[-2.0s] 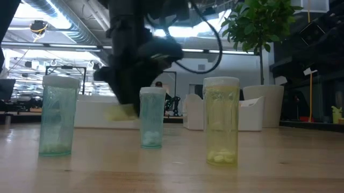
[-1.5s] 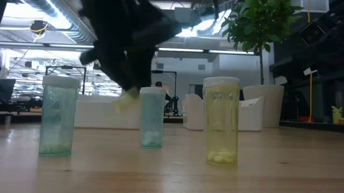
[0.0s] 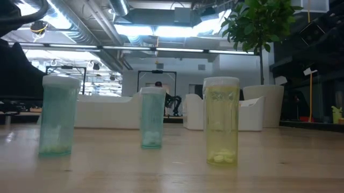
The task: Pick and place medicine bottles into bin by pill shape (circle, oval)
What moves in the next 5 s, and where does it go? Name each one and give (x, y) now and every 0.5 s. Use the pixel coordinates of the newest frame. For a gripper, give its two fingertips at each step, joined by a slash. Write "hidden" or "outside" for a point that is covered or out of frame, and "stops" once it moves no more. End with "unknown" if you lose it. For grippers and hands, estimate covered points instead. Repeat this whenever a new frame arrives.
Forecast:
black robot gripper: (62, 95)/(66, 92) (70, 102)/(76, 98) (79, 107)/(81, 104) (87, 108)/(80, 107) (86, 108)/(76, 107) (85, 103)/(73, 102) (86, 90)/(74, 90) (86, 76)/(75, 78) (103, 22)/(92, 20) (105, 46)/(112, 35) (83, 62)/(92, 55)

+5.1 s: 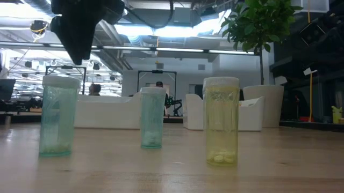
yellow pill bottle with white cap: hidden hidden hidden hidden (93, 58) (108, 76) (112, 96) (108, 103) (110, 106) hidden hidden
black robot gripper: (78, 64)/(87, 59) (68, 85)/(74, 81) (65, 103)/(70, 101) (65, 107)/(69, 106) (85, 69)/(84, 68) (110, 68)/(106, 67) (113, 91)/(109, 89) (109, 99)/(105, 97) (112, 101)/(107, 100) (114, 96)/(110, 93) (115, 85)/(115, 80)

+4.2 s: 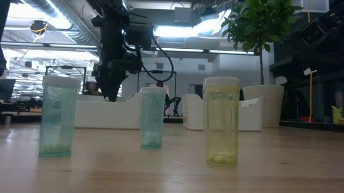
black robot gripper: (113, 102)/(107, 101) (114, 91)/(112, 88) (115, 80)/(117, 75) (118, 70)/(124, 63) (164, 56)/(177, 45) (201, 37)/(218, 13) (223, 45)/(245, 19) (231, 56)/(256, 34) (230, 75)/(257, 56) (217, 96)/(242, 88) (211, 104)/(234, 102)

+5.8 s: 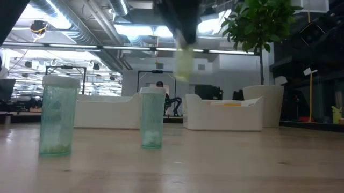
yellow pill bottle with white cap: (184, 56) (145, 42) (106, 60) (89, 88) (88, 100) (88, 102) (88, 105) (84, 106) hidden hidden hidden
black robot gripper: (182, 45)/(190, 44) (142, 34)/(149, 35) (103, 54)/(109, 56) (88, 82)/(93, 84) (86, 95)/(91, 98) (87, 98)/(92, 101) (87, 100)/(93, 103) (83, 101)/(89, 105) (80, 102)/(85, 106) (82, 108)/(90, 111) (82, 108)/(89, 111)

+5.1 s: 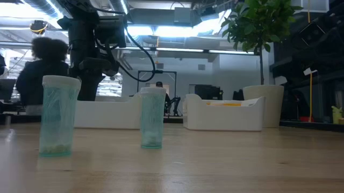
yellow pill bottle with white cap: hidden hidden hidden hidden hidden hidden (89, 86) (89, 97) (90, 112) (90, 126) (88, 129)
black robot gripper: (82, 108)/(89, 111) (80, 108)/(86, 111) (81, 116)/(88, 119) (81, 118)/(88, 121) (82, 116)/(87, 119) (82, 109)/(87, 111) (89, 90)/(93, 92) (91, 98)/(95, 101) (92, 113)/(96, 117) (93, 128)/(97, 132) (111, 105)/(117, 101)

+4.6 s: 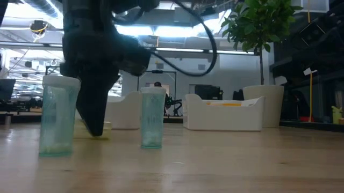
teal pill bottle with white cap: (152, 117) (152, 117) (152, 117) (152, 117) (152, 117) (152, 117) (152, 117) (141, 80) (125, 57) (120, 72) (123, 90)
black robot gripper: (93, 131)/(97, 136) (115, 98)/(122, 93) (137, 65)/(147, 50) (163, 81)/(170, 68) (160, 88)/(166, 75) (152, 96)/(162, 93) (149, 100)/(160, 101) (140, 67)/(149, 67) (124, 48)/(130, 49) (120, 65)/(125, 67) (122, 82)/(126, 84)

